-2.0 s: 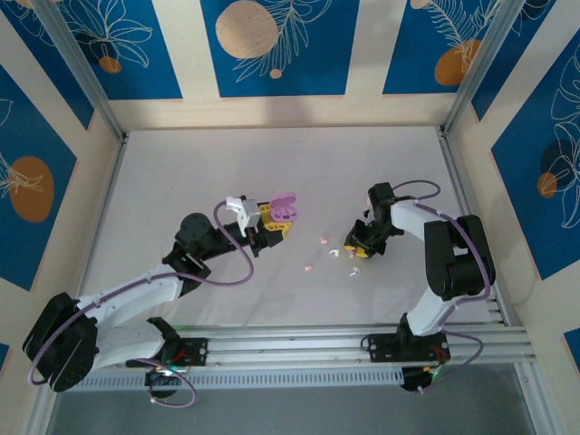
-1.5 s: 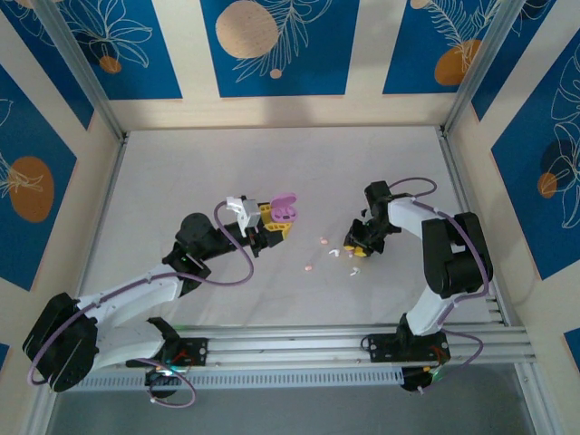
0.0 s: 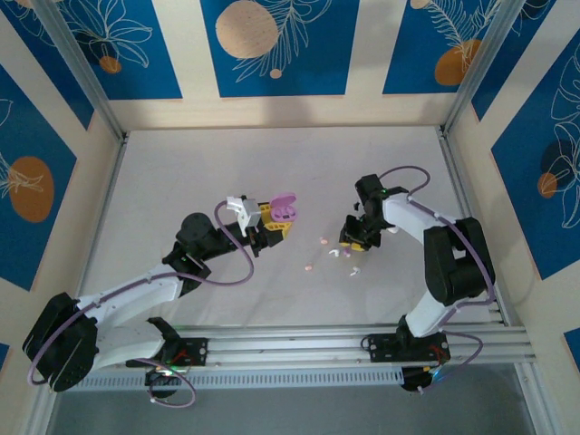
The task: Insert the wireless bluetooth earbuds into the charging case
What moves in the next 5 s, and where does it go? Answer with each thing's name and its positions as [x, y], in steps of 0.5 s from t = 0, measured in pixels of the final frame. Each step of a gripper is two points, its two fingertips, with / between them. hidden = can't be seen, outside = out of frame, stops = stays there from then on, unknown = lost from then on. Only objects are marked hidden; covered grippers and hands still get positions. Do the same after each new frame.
purple charging case: [284, 208] [283, 208] [282, 207] [281, 207] [286, 206] [294, 205] [299, 204] stops
purple earbud: [347, 253] [344, 243] [340, 234] [337, 224] [325, 207] [311, 203] [299, 205] [297, 207] stops
robot's left gripper: [286, 212]/[290, 222] [285, 211]/[289, 221] [284, 210]/[289, 221] [283, 210]/[288, 220] [288, 210]/[293, 220] [298, 208]/[303, 218] [302, 207]/[307, 217] stops
robot's right gripper: [344, 244]/[352, 247] [343, 248]/[350, 251] [344, 249]/[348, 250] [335, 216]/[337, 219] [331, 197]/[331, 200] [307, 196]/[308, 199] [299, 200]/[302, 202] [297, 202]/[299, 203] stops

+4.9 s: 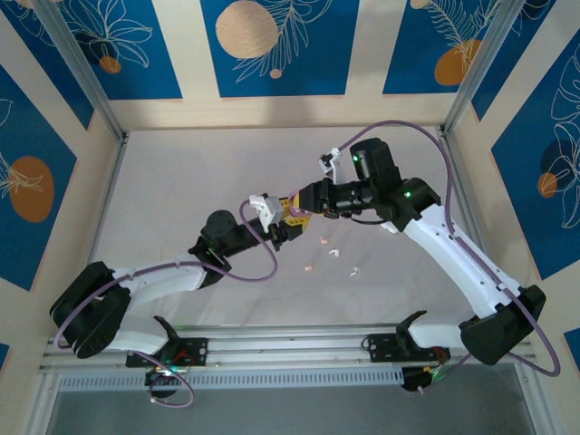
purple charging case: [302, 204] [302, 204] [304, 207] [304, 208] [303, 209] [303, 209] [304, 207] [307, 204] [301, 207] [292, 211] [292, 210]
robot's left gripper: [303, 206]/[309, 216] [303, 205]/[309, 215] [306, 209]/[310, 219] [306, 209]/[310, 220] [306, 207]/[310, 218] [307, 207]/[311, 217] [307, 205]/[312, 218] [288, 202]/[301, 222] [256, 199]/[280, 217] [243, 203]/[272, 221] [245, 204]/[273, 222]
robot's right gripper: [294, 204]/[301, 206] [297, 204]/[304, 206] [313, 178]/[324, 181] [302, 187]/[314, 193] [313, 201]/[320, 209] [305, 204]/[308, 211] [306, 206]/[307, 210] [313, 196]/[315, 200] [301, 209]/[305, 214] [291, 205]/[295, 209] [293, 206]/[302, 213]

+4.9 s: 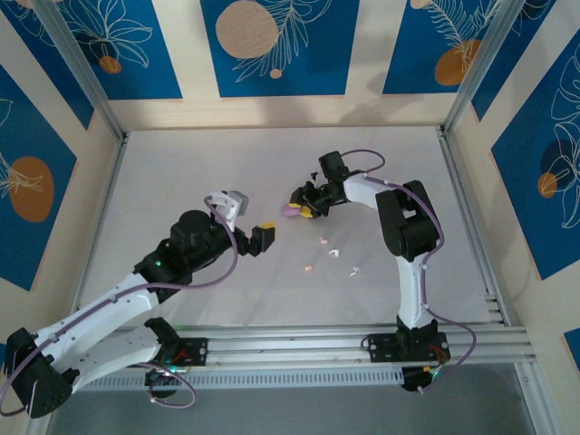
pink charging case: hidden [374, 199] [374, 199] [374, 199] [368, 196] [368, 196] [367, 197] [367, 197] [368, 197] [335, 194] [312, 203]
robot's left gripper: [245, 204]/[273, 222] [243, 203]/[273, 218] [243, 202]/[272, 215] [243, 201]/[272, 215] [243, 201]/[272, 215] [244, 199]/[273, 213] [244, 199]/[273, 213] [246, 199]/[274, 213] [245, 199]/[273, 212] [242, 198]/[265, 203] [277, 196]/[288, 202]
robot's right gripper: [291, 205]/[299, 212] [309, 200]/[321, 206] [367, 190]/[382, 198] [365, 197]/[380, 204] [346, 191]/[361, 197] [360, 191]/[379, 199] [361, 195]/[375, 200] [362, 199]/[377, 203] [361, 197]/[372, 199] [324, 186]/[333, 180] [304, 216]/[309, 202]

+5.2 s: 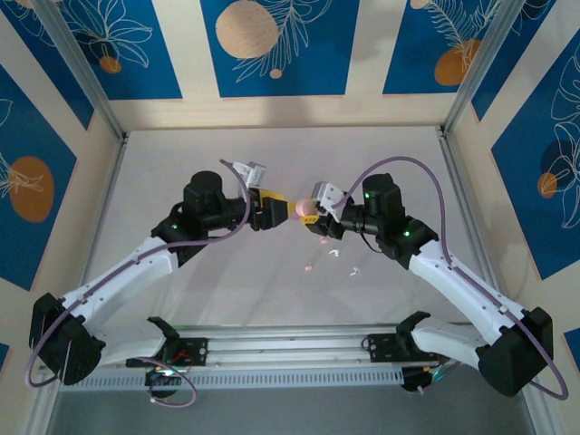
pink charging case: [306, 207] [305, 205] [304, 204] [303, 202] [304, 200] [304, 198] [303, 204] [301, 209] [297, 214] [295, 217] [294, 218]
robot's left gripper: [284, 199]/[295, 205] [299, 205]/[307, 211] [301, 205]/[306, 207] [299, 199]/[302, 199] [301, 196]/[304, 196] [301, 196]/[304, 196] [298, 197]/[306, 200] [284, 212]/[292, 235] [289, 215]/[294, 235] [292, 218]/[296, 233] [292, 218]/[296, 233]
robot's right gripper: [302, 217]/[307, 203] [299, 218]/[303, 204] [298, 216]/[303, 201] [311, 218]/[320, 197] [306, 212]/[312, 191] [304, 209]/[309, 191] [306, 205]/[309, 191] [303, 221]/[301, 209] [301, 225]/[299, 213] stops

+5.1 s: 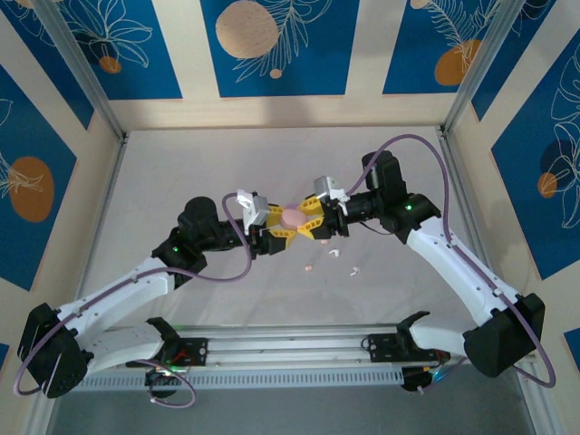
robot's right gripper: [298, 228]/[297, 215] [298, 227]/[297, 215] [298, 227]/[297, 214] [299, 227]/[297, 215] [299, 228]/[298, 215] [305, 221]/[304, 205] [297, 221]/[297, 211] [297, 217]/[297, 212] [295, 217]/[295, 212] [297, 218]/[297, 203] [304, 202]/[308, 185]

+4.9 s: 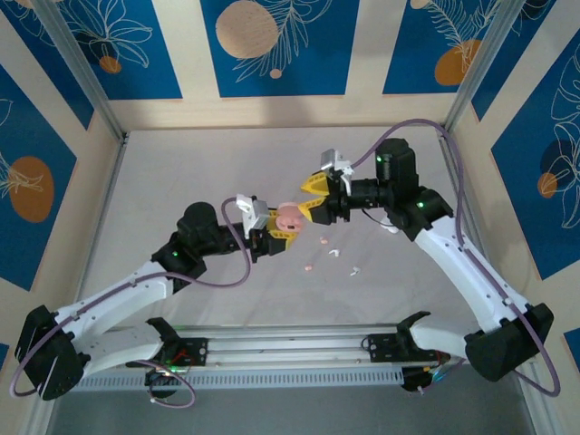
pink charging case: [289, 217] [277, 210] [271, 207] stops
pink earbud: [324, 240] [324, 240] [324, 240] [324, 240] [323, 240] [321, 239] [319, 237] [317, 238] [310, 240] [301, 240] [298, 239]
robot's left gripper: [293, 222]/[296, 233] [280, 211]/[286, 222] [271, 208]/[278, 219] [271, 210]/[278, 221] stops
robot's right gripper: [299, 207]/[302, 189] [333, 189]/[342, 190] [312, 250]/[322, 253] [318, 238]/[328, 240] [318, 242]/[328, 245] [316, 236]/[326, 239] [313, 229]/[323, 232] [314, 233]/[321, 235] [307, 236]/[315, 238] [301, 236]/[308, 238] [297, 231]/[308, 233]

